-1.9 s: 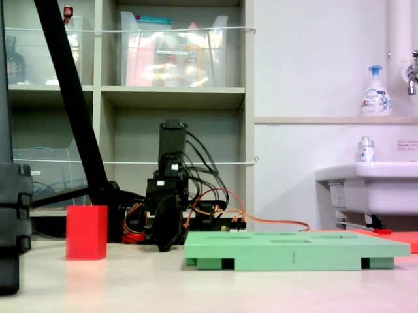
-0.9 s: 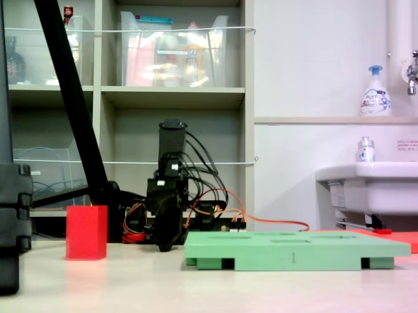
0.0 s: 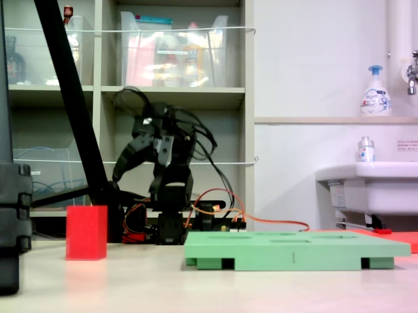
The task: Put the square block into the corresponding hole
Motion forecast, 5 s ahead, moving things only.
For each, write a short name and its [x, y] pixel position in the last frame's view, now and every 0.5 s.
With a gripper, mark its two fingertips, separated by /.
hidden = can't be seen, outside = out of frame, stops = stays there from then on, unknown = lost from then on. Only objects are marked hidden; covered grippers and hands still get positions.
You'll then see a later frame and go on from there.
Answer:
red square block: [86, 233] [86, 233] [86, 233] [86, 233] [87, 233] [91, 230] [97, 224] [104, 218] [168, 185] [228, 168] [266, 176]
black robot gripper: [115, 181]/[161, 183] [79, 155]/[137, 184] [56, 174]/[121, 206] [36, 200]/[118, 229] [54, 219]/[112, 235] [73, 226]/[111, 232] [80, 218]/[118, 224] [87, 209]/[125, 216] [150, 177]/[189, 182] [209, 168]/[248, 162] [242, 177]/[284, 169]

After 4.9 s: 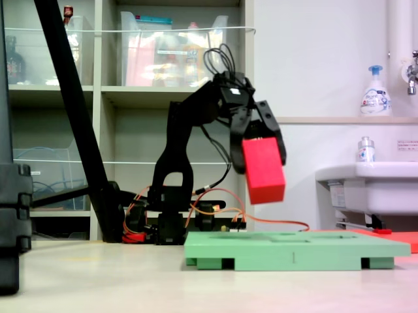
red square block: [264, 171] [276, 194] [281, 204] [284, 209] [286, 213] [289, 219] [292, 232] [293, 236] stops
black robot gripper: [240, 173]/[282, 164] [252, 195]/[293, 188] [257, 204]/[299, 197] [259, 210]/[302, 203] [261, 216]/[304, 208] [265, 222]/[308, 214] [269, 233]/[313, 224] [258, 233]/[318, 227] [231, 170]/[310, 174] [144, 38]/[192, 67] [127, 143]/[156, 186]

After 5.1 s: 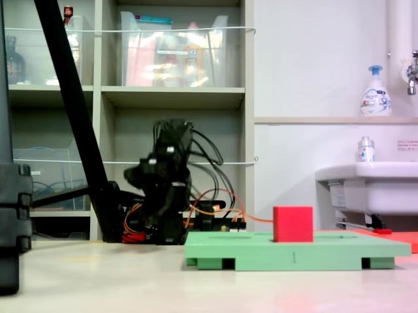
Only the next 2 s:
black robot gripper: [127, 176]/[154, 222] [148, 230]/[160, 243] [157, 251]/[162, 251] stops

